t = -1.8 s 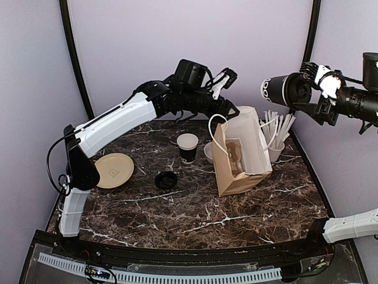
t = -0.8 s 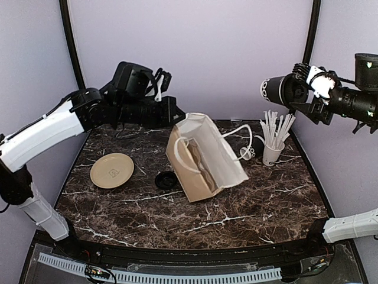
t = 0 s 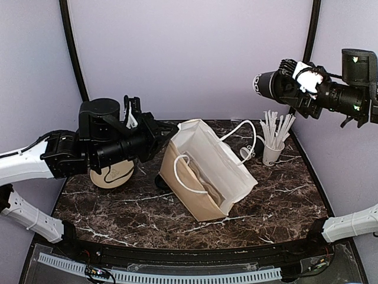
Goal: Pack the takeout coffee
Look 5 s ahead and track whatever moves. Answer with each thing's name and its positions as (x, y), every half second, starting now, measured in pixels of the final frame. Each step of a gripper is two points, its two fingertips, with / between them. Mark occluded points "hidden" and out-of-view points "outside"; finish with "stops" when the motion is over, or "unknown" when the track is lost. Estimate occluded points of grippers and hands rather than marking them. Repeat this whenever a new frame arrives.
brown paper bag: (206, 170) (209, 185) (205, 188) (201, 191) (199, 192) (205, 180) (211, 171) (212, 171) (212, 172) (215, 182) (217, 197)
black lidded coffee cup: (276, 85) (275, 85) (270, 97) (266, 110) (264, 104) (262, 99) (254, 114) (243, 134) (231, 154) (234, 172) (243, 189)
cardboard cup carrier: (200, 180) hidden hidden hidden hidden (207, 180) hidden hidden hidden hidden (215, 193)
robot's left gripper: (176, 128)/(176, 128) (170, 152)/(174, 145) (146, 102)/(165, 104) (198, 142)/(207, 159) (200, 156)/(201, 160) (199, 146)/(199, 146) (201, 141)/(201, 142) (203, 141)/(204, 141) (203, 139)/(210, 146) (176, 98)/(191, 120) (157, 99)/(177, 111)
robot's right gripper: (281, 97)/(291, 73) (281, 97)/(291, 73) (279, 106)/(287, 82) (276, 122)/(281, 97) (270, 122)/(275, 97) (278, 94)/(284, 69) (277, 125)/(276, 97) (260, 154)/(254, 125) (241, 161)/(237, 134) (248, 185)/(239, 158) (259, 201)/(247, 178)

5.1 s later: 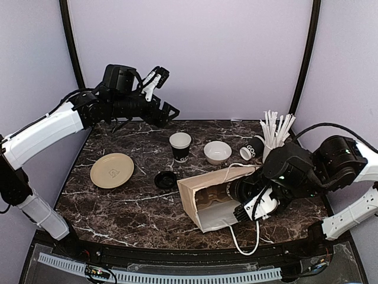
brown paper bag: (217, 198) (217, 197) (217, 196) (218, 194) (219, 192) (219, 192) (219, 186) (218, 183) (216, 189) (215, 194) (220, 195)
black lidded coffee cup: (242, 189) (236, 189) (230, 188) (223, 188) (220, 188) (217, 187) (217, 184) (220, 185) hidden hidden hidden
cardboard cup carrier: (215, 194) (215, 193) (215, 193) (215, 192) (214, 190) (214, 189) (213, 185) (213, 188) hidden hidden hidden
robot's left gripper: (160, 102)/(178, 113) (172, 112)/(187, 122) (177, 122)/(190, 132) (187, 139)/(196, 148) (191, 153)/(201, 160) (194, 161)/(202, 167) (195, 165)/(204, 171) (195, 164)/(204, 170) (188, 151)/(197, 157) (181, 150)/(190, 157) (177, 147)/(187, 154)
robot's right gripper: (258, 201)/(246, 179) (248, 202)/(239, 181) (242, 201)/(234, 180) (239, 196)/(232, 175) (236, 193)/(231, 173) (234, 192)/(229, 172) (232, 190)/(227, 170) (229, 187)/(223, 168) (229, 198)/(221, 180) (230, 202)/(222, 185) (232, 200)/(220, 176)

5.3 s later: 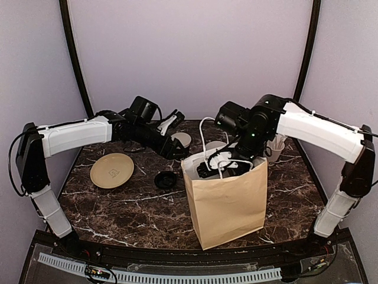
brown paper bag: (226, 196) (214, 184) (208, 177) (208, 177) (208, 177) (206, 177) (204, 177) stops
black lidded coffee cup: hidden (253, 148) (253, 148) (253, 148) (253, 148) (253, 148) (253, 148) (250, 144) (247, 140) stops
robot's left gripper: (176, 148)/(187, 155) (168, 135)/(180, 142) (154, 122)/(169, 130) (155, 101)/(171, 110) (159, 105)/(174, 112) (158, 110)/(173, 117) (158, 115)/(173, 122) (158, 116)/(173, 124) (159, 117)/(174, 125) stops
robot's right gripper: (233, 198)/(221, 173) (217, 177)/(212, 151) (198, 168)/(194, 143) (216, 124)/(215, 96) (235, 129)/(241, 112) (233, 155)/(238, 142) (237, 154)/(241, 142) (241, 160)/(243, 150) (244, 160)/(246, 151) (244, 156)/(246, 148) (247, 149)/(247, 146)

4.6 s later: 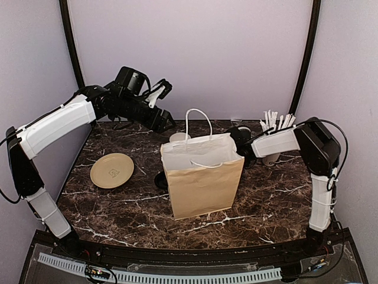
black lidded coffee cup: (245, 138) (246, 139) (246, 139) (246, 140) (246, 140) (246, 140) (246, 140) (246, 140) (246, 140) (240, 125) (227, 99)
robot's left gripper: (160, 118)/(174, 125) (161, 119)/(175, 127) (161, 117)/(176, 125) (161, 116)/(177, 123) (160, 120)/(176, 126) (159, 123)/(175, 129) (159, 126)/(174, 132) (159, 127)/(174, 133) (159, 127)/(174, 133) (157, 120)/(172, 126) (154, 79)/(172, 84)
robot's right gripper: (245, 155)/(247, 147) (247, 147)/(247, 146) (250, 125)/(250, 125) (231, 114)/(238, 106) (229, 132)/(241, 124) (238, 133)/(254, 125) (238, 142)/(255, 136) (241, 145)/(258, 140) (240, 144)/(255, 141) (241, 135)/(256, 132) (223, 104)/(236, 100)

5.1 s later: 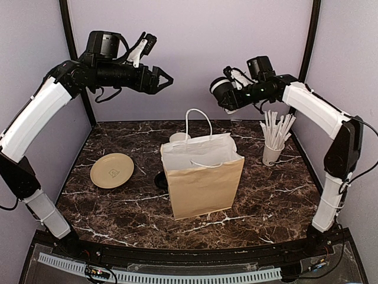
brown paper bag: (202, 176) (202, 176) (202, 176) (202, 176) (202, 176) (202, 176) (202, 176) (202, 176) (204, 175) (213, 169) (215, 176)
black lidded coffee cup: hidden hidden hidden hidden hidden hidden hidden hidden hidden (224, 172) (228, 181)
black lidded coffee cup: (225, 95) (232, 88) (229, 121) (226, 125) (225, 125) (225, 125) (224, 125) (192, 100) (158, 106) (179, 148) (195, 167)
robot's left gripper: (155, 76)/(172, 82) (170, 76)/(177, 80) (196, 99)/(199, 107) (203, 110)/(209, 122) (203, 113)/(210, 127) (204, 113)/(209, 127) (205, 115)/(210, 127) (158, 81)/(167, 94) (134, 102)/(143, 115) (161, 137)/(171, 153) (178, 154)/(189, 175)
robot's right gripper: (219, 104)/(231, 99) (231, 102)/(233, 88) (236, 141)/(230, 123) (233, 149)/(225, 131) (229, 146)/(223, 129) (229, 146)/(222, 129) (231, 149)/(223, 128) (228, 127)/(222, 105) (199, 123)/(199, 122) (215, 129)/(215, 129) (219, 141)/(219, 141)

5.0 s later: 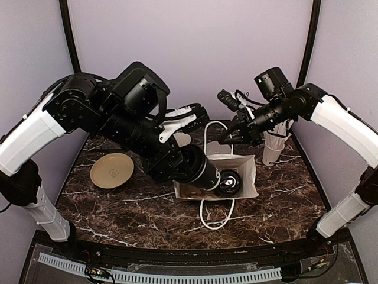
brown paper bag: (216, 177) (216, 183) (217, 189) (217, 191) (216, 193) (215, 196) (213, 198) (212, 197) (212, 197) (213, 193) (212, 189)
black lidded coffee cup: (228, 182) (229, 184) (229, 187) (229, 188) (229, 190) (229, 191) (229, 193) (228, 193) (228, 192) (228, 189) (227, 188)
black lidded coffee cup: (197, 169) (208, 181) hidden (204, 194) hidden hidden hidden hidden hidden hidden hidden
robot's left gripper: (179, 153)/(190, 175) (200, 172)/(209, 200) (200, 178)/(204, 206) (199, 186)/(199, 212) (199, 182)/(201, 208) (192, 180)/(192, 204) (197, 177)/(196, 200) (194, 178)/(194, 200) (194, 178)/(194, 200) (194, 176)/(194, 198) (193, 175)/(194, 196)
robot's right gripper: (219, 142)/(219, 142) (220, 148)/(220, 148) (220, 152)/(220, 152) (223, 154)/(223, 153) (223, 158)/(223, 158) (223, 159)/(223, 159) (237, 139)/(226, 126) (217, 133)/(220, 128) (211, 152)/(216, 148) (208, 169)/(211, 165) (207, 173)/(209, 169)

